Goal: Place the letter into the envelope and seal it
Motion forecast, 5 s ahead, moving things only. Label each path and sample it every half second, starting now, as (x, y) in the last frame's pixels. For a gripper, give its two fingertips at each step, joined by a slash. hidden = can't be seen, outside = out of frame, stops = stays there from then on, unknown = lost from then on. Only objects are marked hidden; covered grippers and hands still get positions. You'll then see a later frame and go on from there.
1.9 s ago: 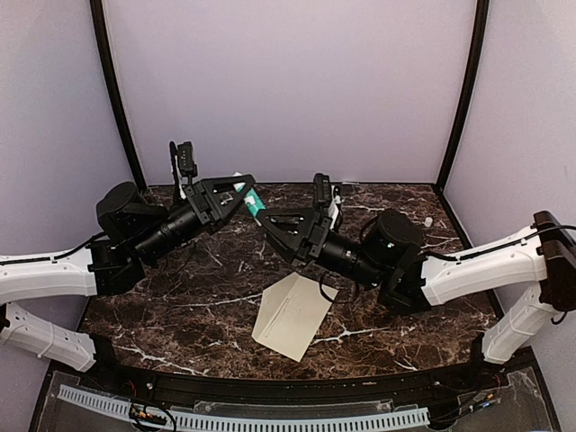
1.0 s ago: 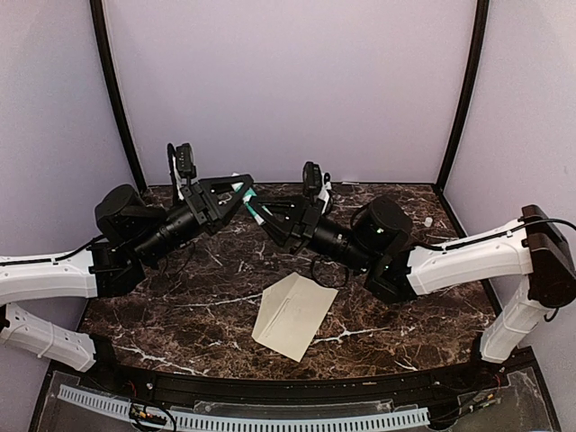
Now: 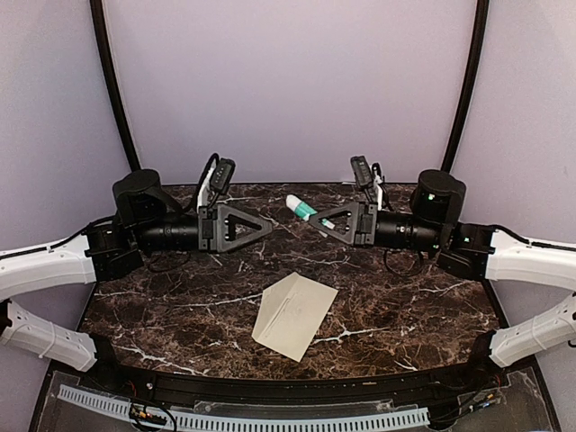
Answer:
green and white glue stick: (309, 213) (306, 229) (301, 243) (299, 245) (299, 246) (295, 237) (292, 238) (304, 240) (321, 241) (337, 245) (341, 266)
robot's left gripper: (269, 231)/(270, 227) (281, 242)/(280, 234) (291, 243)/(289, 235) (294, 247)/(293, 242) (293, 247)/(293, 244) (291, 239)/(291, 236) (288, 238)/(287, 235) (288, 238)/(287, 235) (272, 236)/(276, 230) (239, 250)/(256, 249) (250, 287)/(266, 288)
robot's right gripper: (311, 220)/(313, 221) (310, 237)/(310, 237) (305, 251)/(306, 250) (302, 253)/(303, 253) (302, 252)/(303, 252) (313, 235)/(316, 237) (296, 240)/(298, 243) (290, 239)/(292, 241) (302, 232)/(304, 233) (334, 243)/(339, 244) (339, 265)/(344, 266)

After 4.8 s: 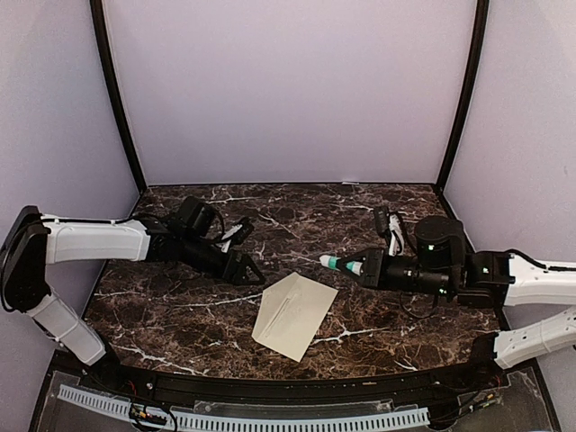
green and white glue stick: (342, 265) (338, 268) (337, 264) (328, 284) (319, 305) (311, 322) (309, 322) (307, 322) (304, 323) (298, 331) (292, 338)
cream envelope: (293, 315) (293, 315) (293, 315) (293, 321) (293, 327) (292, 332) (292, 332) (293, 332) (293, 333) (291, 336) (289, 338)
robot's left gripper: (248, 280)/(264, 281) (258, 289)/(272, 289) (270, 293)/(278, 294) (277, 297)/(277, 297) (282, 308)/(283, 309) (282, 308)/(283, 309) (282, 308)/(283, 309) (283, 307)/(284, 307) (283, 309)/(283, 309) stops
robot's right gripper: (338, 263)/(344, 264) (335, 266)/(341, 268) (333, 262)/(339, 263) (331, 273)/(338, 274) (313, 309)/(321, 308) (311, 321)/(319, 320) (308, 317)/(316, 316) (307, 319)/(315, 318) (306, 322)/(314, 321) (300, 330)/(308, 329) (290, 338)/(298, 337)

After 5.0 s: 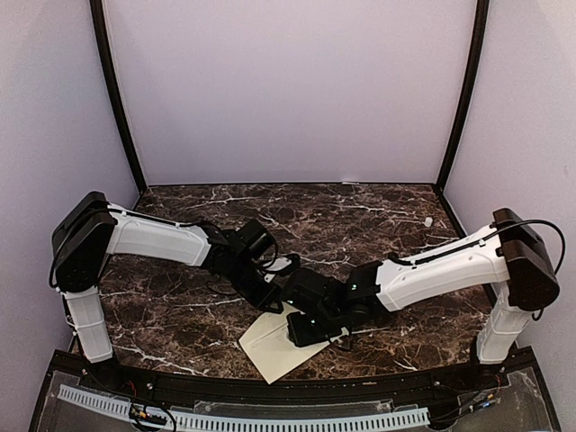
green and white glue stick: (292, 337) (290, 340) (290, 340) (298, 337) (306, 329) (311, 326) (307, 332) (297, 341) (293, 345) stops
robot's left gripper: (280, 311)/(281, 311) (280, 311)/(280, 312) (282, 312)/(282, 313) (285, 312)/(285, 312) (285, 312)/(286, 312) (285, 312)/(286, 312) (284, 314)/(284, 315) (282, 316)/(283, 316) (281, 318)/(281, 318) (270, 291)/(283, 300) (247, 322)/(255, 324)
robot's right gripper: (291, 338)/(299, 336) (285, 342)/(293, 340) (288, 341)/(296, 339) (299, 336)/(307, 335) (308, 328)/(316, 327) (314, 325)/(322, 324) (309, 335)/(316, 333) (297, 342)/(305, 340) (289, 347)/(296, 345) (292, 347)/(300, 346) (294, 348)/(302, 346)

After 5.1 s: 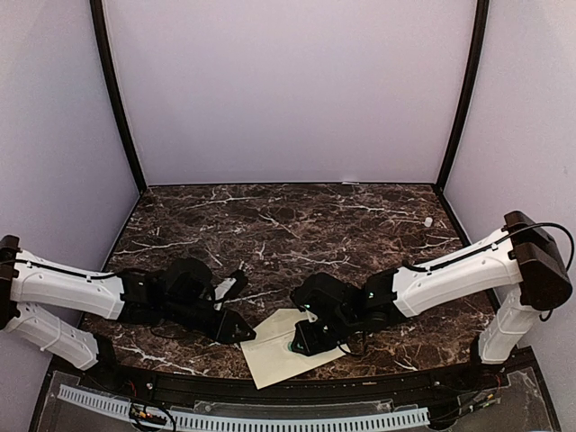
green and white glue stick: (294, 347) (294, 347) (298, 345) (308, 341) (312, 339) (298, 345) (304, 347) (306, 345) (296, 349) (312, 341) (314, 339)
robot's left gripper: (247, 332)/(254, 335) (255, 343)/(261, 345) (255, 350)/(259, 351) stops
robot's right gripper: (294, 348)/(302, 346) (294, 347)/(302, 346) (296, 346)/(303, 345) (312, 339)/(319, 338) (308, 342)/(315, 340) (291, 349)/(299, 347) (311, 347)/(318, 345) (319, 344)/(326, 342) (291, 353)/(298, 351) (313, 339)/(320, 337) (302, 346)/(309, 343)

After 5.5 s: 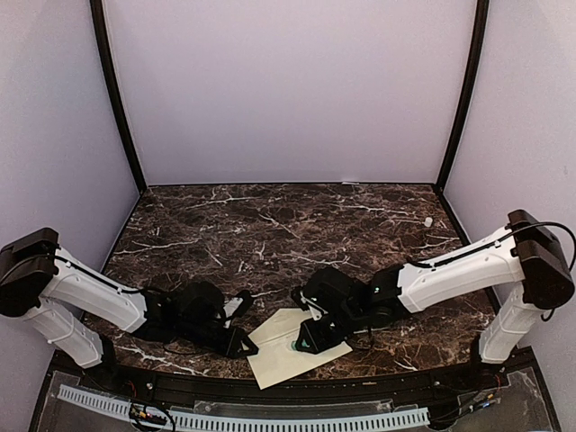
green and white glue stick: (301, 344) (315, 326) (317, 295) (311, 266) (298, 272) (296, 274) (295, 294) (295, 315) (294, 320) (306, 310) (332, 290)
robot's left gripper: (254, 350)/(256, 350) (250, 350)/(255, 351) (247, 285)/(260, 288) (273, 275)/(278, 273) (282, 271)/(285, 268) (287, 272)/(287, 271) (286, 285)/(287, 284) (290, 311)/(291, 311) (290, 316)/(292, 317) (277, 307)/(286, 312) (253, 296)/(267, 298)
robot's right gripper: (299, 345)/(306, 343) (318, 337)/(325, 335) (324, 285)/(328, 285) (305, 270)/(307, 269) (294, 275)/(295, 272) (292, 278)/(293, 275) (291, 299)/(297, 287) (282, 334)/(286, 324) (277, 340)/(279, 336) (287, 327)/(290, 323) (316, 300)/(320, 299)

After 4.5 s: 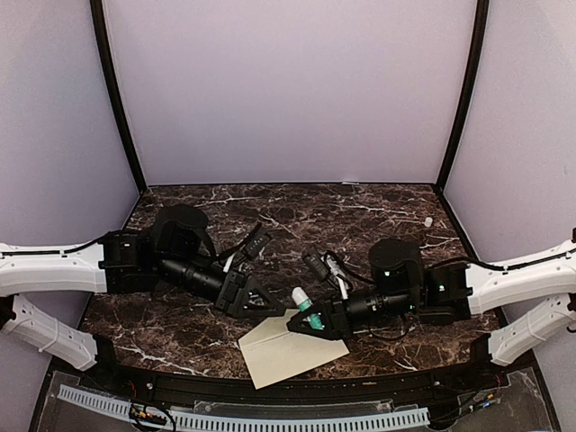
green and white glue stick: (307, 309) (334, 289) (342, 283) (343, 283) (344, 283) (346, 283) (350, 283) (346, 283) (345, 282) (345, 280) (336, 285)
cream envelope: (292, 346) (292, 346) (292, 346) (292, 346) (292, 346) (292, 346) (287, 323) (281, 320) stops
robot's left gripper: (274, 304)/(283, 309) (253, 299)/(267, 302) (260, 312)/(273, 316) (273, 312)/(278, 314) (272, 316)/(275, 317) (274, 318)/(277, 318) (267, 298)/(267, 299) (253, 300)/(261, 303) (247, 288)/(260, 289) (239, 285)/(248, 285) (250, 293)/(257, 294)
robot's right gripper: (289, 325)/(292, 321) (317, 298)/(321, 297) (321, 290)/(325, 289) (321, 290)/(325, 289) (323, 291)/(328, 290) (325, 289)/(330, 288) (329, 289)/(334, 288) (326, 291)/(331, 290) (326, 288)/(331, 288) (327, 284)/(332, 285) (319, 290)/(324, 291)

